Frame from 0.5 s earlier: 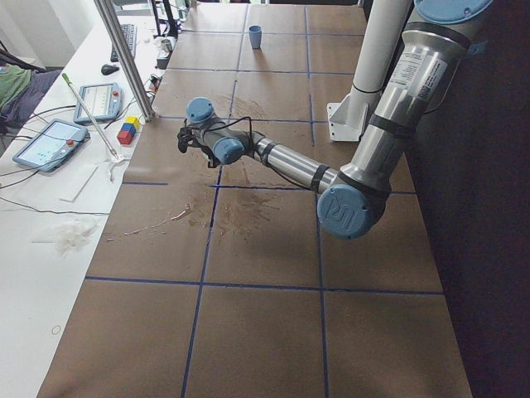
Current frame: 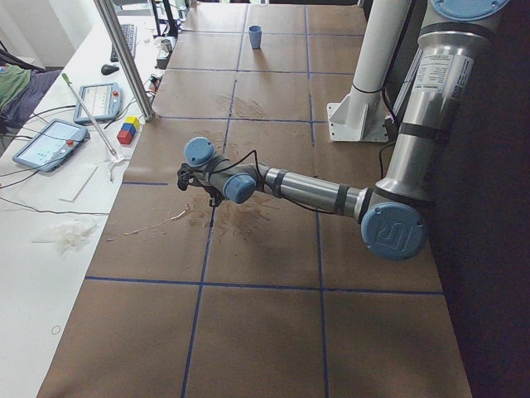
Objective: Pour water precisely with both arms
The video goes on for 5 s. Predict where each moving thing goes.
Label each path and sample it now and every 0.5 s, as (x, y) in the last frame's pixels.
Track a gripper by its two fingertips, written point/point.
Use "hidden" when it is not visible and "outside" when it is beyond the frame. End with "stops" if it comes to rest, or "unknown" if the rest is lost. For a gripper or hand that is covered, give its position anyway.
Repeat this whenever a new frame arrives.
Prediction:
robot's left gripper: (223, 199)/(223, 198) (235, 224)/(235, 223) (236, 236)/(236, 235) (235, 238)/(235, 237) (238, 235)/(239, 235) (239, 234)/(239, 233) (237, 232)/(237, 228) (231, 236)/(235, 214) (221, 251)/(227, 227) (213, 276)/(220, 249) (217, 276)/(225, 248)

